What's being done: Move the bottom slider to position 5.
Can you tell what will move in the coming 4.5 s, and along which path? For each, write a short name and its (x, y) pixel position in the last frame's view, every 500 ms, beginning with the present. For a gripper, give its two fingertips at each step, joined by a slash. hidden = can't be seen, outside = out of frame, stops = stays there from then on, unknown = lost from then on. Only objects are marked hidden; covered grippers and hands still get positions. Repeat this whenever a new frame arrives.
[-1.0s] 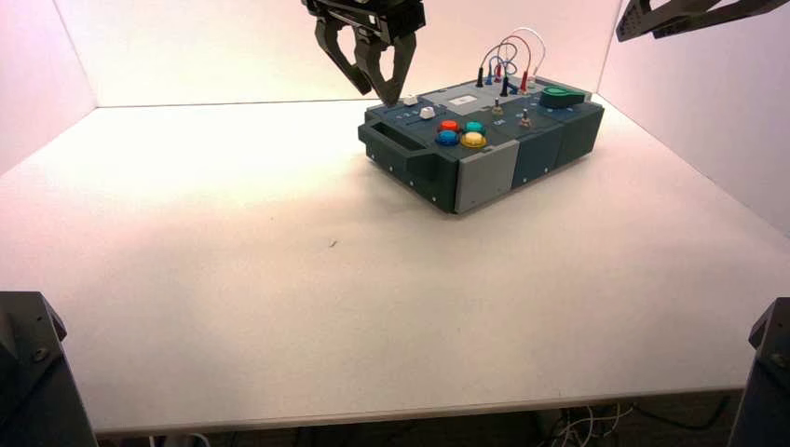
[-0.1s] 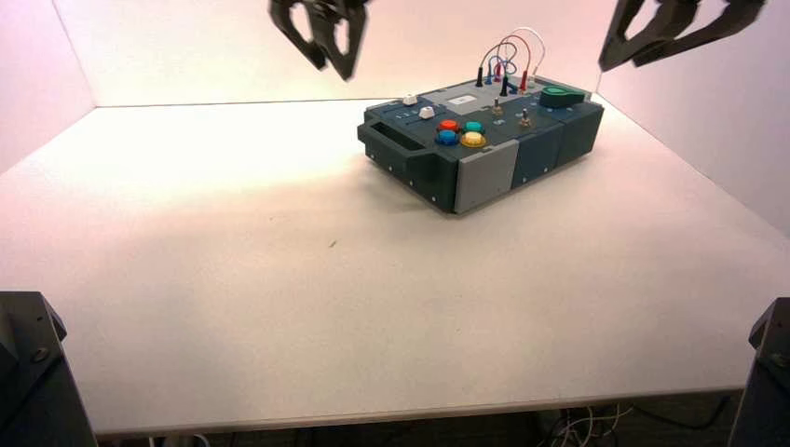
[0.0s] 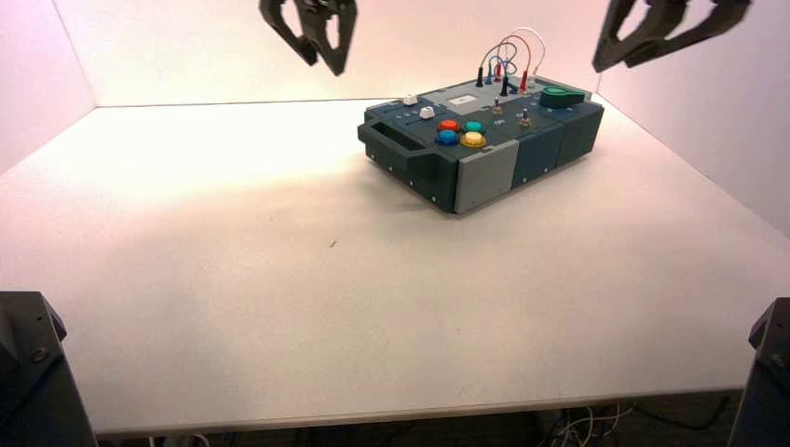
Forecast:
robot's left gripper: (298, 50)/(348, 72) (269, 44)/(321, 63) (234, 30)/(289, 46) (236, 28)/(291, 42) (235, 29)/(291, 43) (235, 29)/(290, 43) (235, 29)/(290, 43) (235, 28)/(290, 43) (235, 33)/(290, 47) (242, 52)/(296, 66)
robot's right gripper: (583, 60)/(659, 54) (505, 58)/(556, 54) (437, 78)/(445, 77) (420, 100)/(423, 100) (414, 107)/(416, 107) (423, 106)/(423, 106) (436, 104)/(436, 104) (419, 86)/(421, 86) (433, 27)/(487, 17) (504, 59)/(578, 37)

